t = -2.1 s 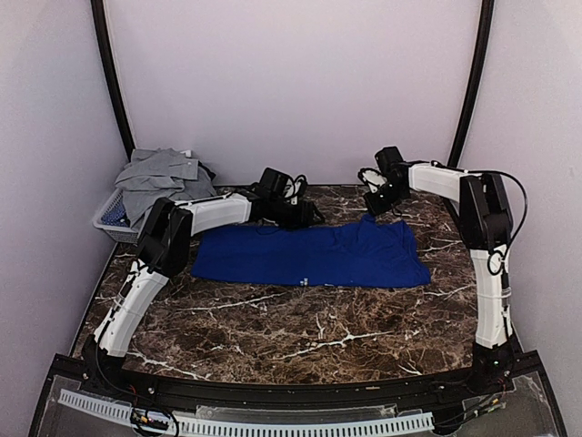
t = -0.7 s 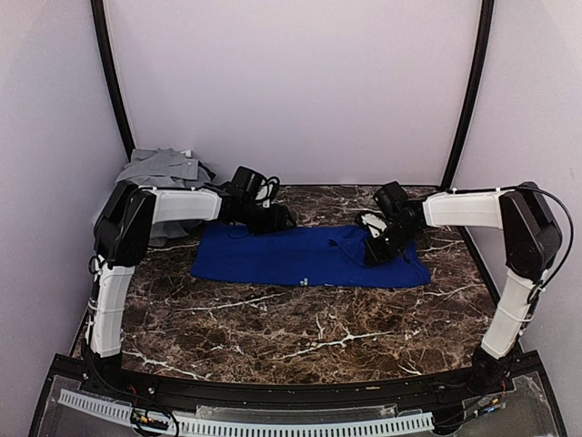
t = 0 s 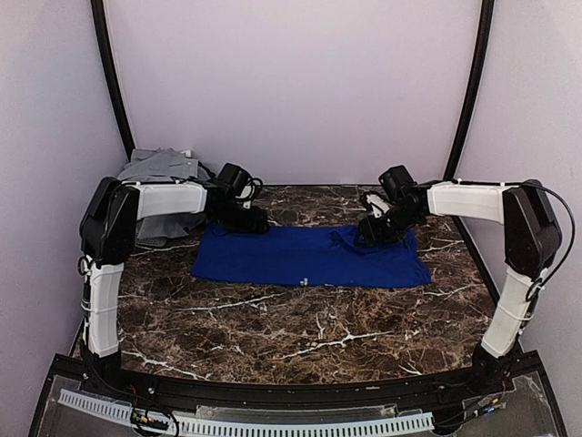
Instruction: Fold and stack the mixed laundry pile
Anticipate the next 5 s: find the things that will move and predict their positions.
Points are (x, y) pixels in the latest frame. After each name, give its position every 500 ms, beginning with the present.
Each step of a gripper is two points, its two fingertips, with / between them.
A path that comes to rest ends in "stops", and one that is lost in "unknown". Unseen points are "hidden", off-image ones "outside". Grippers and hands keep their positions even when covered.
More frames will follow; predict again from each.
blue printed T-shirt: (311, 256) (311, 256) (311, 256) (310, 255) (304, 251) (304, 251) (297, 252) (290, 256) (290, 260) (291, 272) (296, 284)
robot's left gripper: (248, 230)/(269, 230) (266, 230)/(284, 229) (337, 228)/(347, 226) (330, 241)/(339, 240) (303, 224)/(319, 222) (249, 231)/(267, 231) (227, 257)/(244, 259) (230, 257)/(249, 261) (223, 249)/(238, 253) (224, 281)/(235, 286) (263, 333)/(275, 340)
robot's right gripper: (354, 244)/(370, 242) (351, 270)/(366, 268) (350, 275)/(366, 274) (356, 274)/(381, 273) (363, 252)/(389, 254) (355, 258)/(380, 260) (350, 239)/(373, 240) (349, 213)/(373, 212) (334, 228)/(354, 227) (328, 244)/(347, 242) (323, 233)/(341, 228)

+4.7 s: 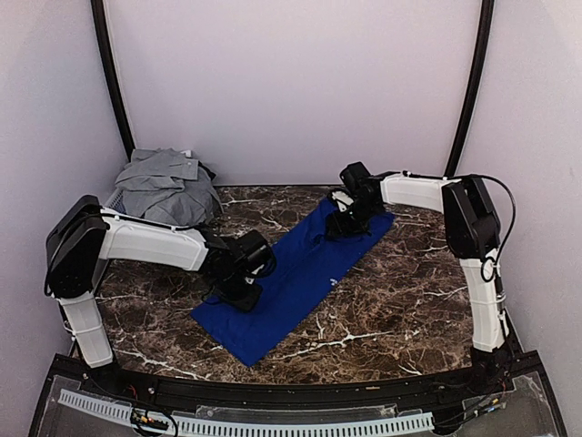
blue printed T-shirt: (292, 278) (300, 290) (305, 294) (310, 293) (314, 290) stops
robot's left gripper: (241, 303)/(251, 308) (267, 307)/(282, 312) (263, 283)/(275, 287) (272, 319)/(283, 324) (293, 314)/(304, 318) (273, 291)/(292, 296) (251, 353)/(269, 361) (261, 379)/(275, 384) (268, 379)/(280, 382) stops
robot's right gripper: (326, 238)/(344, 235) (327, 221)/(349, 215) (333, 242)/(347, 240) (325, 236)/(336, 234) (310, 228)/(325, 223) (323, 162)/(349, 159) (357, 281)/(376, 281) (364, 360)/(381, 358) (360, 374)/(375, 372) (353, 371)/(362, 370) (360, 375)/(360, 375)

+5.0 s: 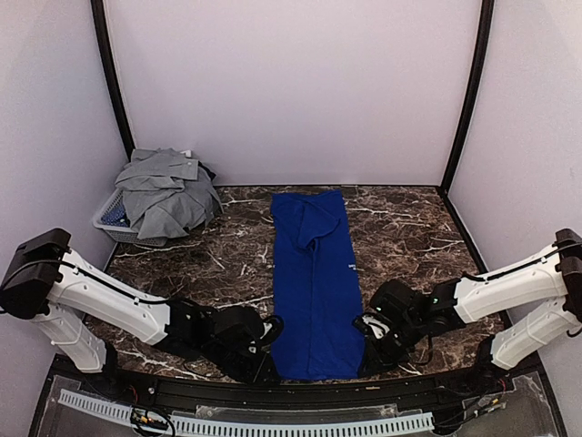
blue printed T-shirt: (316, 288) (316, 289) (315, 289) (314, 293) (313, 293) (313, 281) (314, 262) (314, 257) stops
robot's left gripper: (270, 380)/(279, 382) (264, 374)/(273, 374) (267, 377)/(272, 377) (273, 379)/(276, 379) (260, 381)/(261, 381) (264, 328)/(265, 328) (272, 271)/(272, 271) (273, 258)/(274, 258) (267, 244)/(276, 241) (256, 234)/(269, 230) (280, 271)/(290, 268)
robot's right gripper: (359, 376)/(360, 375) (359, 377)/(359, 377) (358, 378)/(359, 378) (358, 380)/(359, 380) (359, 386)/(360, 386) (357, 334)/(357, 333) (355, 274)/(356, 274) (350, 257)/(350, 257) (348, 239)/(367, 242) (343, 240)/(359, 243) (325, 272)/(340, 276)

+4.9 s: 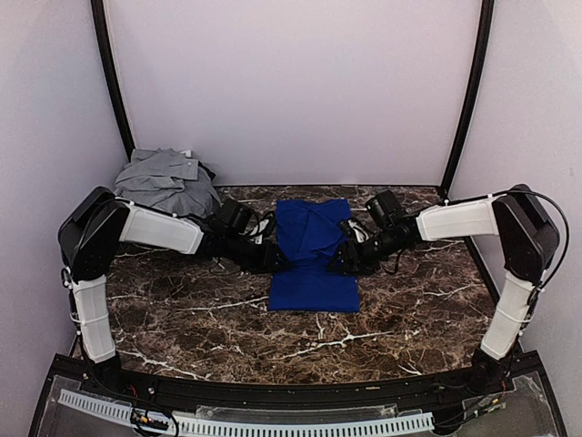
robot's left gripper: (280, 268)/(290, 266) (288, 265)/(298, 263) (278, 238)/(288, 234) (276, 241)/(285, 238) (294, 254)/(302, 252) (279, 243)/(290, 238) (244, 206)/(270, 201) (285, 267)/(306, 265) (302, 305)/(320, 296) (286, 306)/(302, 296) (252, 296)/(271, 290)
robot's right gripper: (326, 270)/(341, 273) (320, 266)/(335, 269) (328, 236)/(342, 240) (335, 235)/(348, 237) (322, 255)/(333, 258) (331, 240)/(343, 244) (354, 194)/(376, 198) (339, 246)/(351, 260) (322, 271)/(331, 293) (337, 286)/(346, 306) (352, 297)/(362, 308)

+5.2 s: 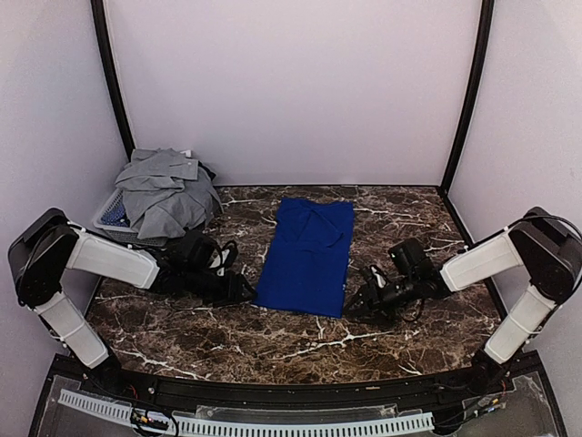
blue printed T-shirt: (306, 258) (306, 258) (306, 258) (306, 262) (304, 270) (305, 260) (306, 250) (306, 248) (304, 287) stops
robot's left gripper: (242, 300)/(257, 296) (247, 298)/(257, 297) (253, 301)/(259, 300) (259, 311)/(259, 311) (259, 328)/(259, 328) (258, 281)/(258, 281) (265, 239)/(266, 239) (270, 252)/(271, 252) (261, 291)/(262, 291) (236, 263)/(255, 262) (271, 248)/(280, 267)
robot's right gripper: (343, 313)/(353, 320) (332, 310)/(338, 315) (333, 314)/(334, 315) (339, 316)/(339, 317) (347, 324)/(347, 324) (351, 285)/(351, 286) (344, 236)/(344, 236) (337, 252)/(338, 252) (340, 302)/(340, 302) (354, 278)/(369, 287) (329, 225)/(339, 230)

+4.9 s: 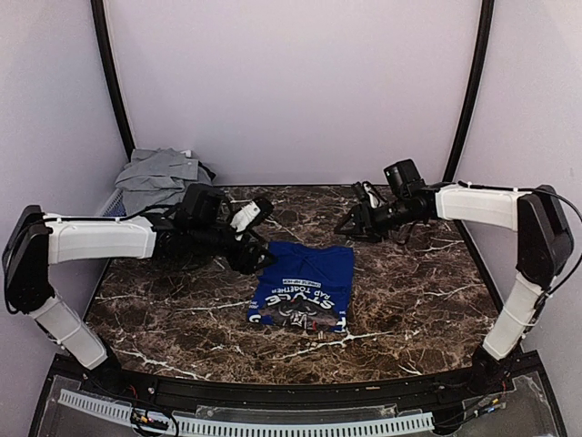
blue printed T-shirt: (303, 288) (303, 288) (302, 298) (296, 328) (295, 334) (297, 331) (298, 322) (298, 324) (298, 325) (299, 321) (300, 320)
robot's left gripper: (263, 242)/(275, 259) (293, 264)/(294, 282) (299, 296)/(298, 309) (287, 324)/(286, 338) (288, 328)/(287, 332) (296, 311)/(296, 312) (301, 296)/(301, 297) (299, 311)/(299, 312) (303, 297)/(303, 298) (303, 279)/(303, 280) (307, 273)/(308, 280)
robot's right gripper: (335, 232)/(346, 238) (308, 239)/(315, 242) (295, 268)/(302, 270) (297, 297)/(305, 297) (298, 293)/(304, 292) (297, 293)/(301, 293) (296, 294)/(300, 294) (302, 287)/(307, 287) (301, 295)/(304, 295) (300, 295)/(304, 294) (311, 267)/(322, 268)

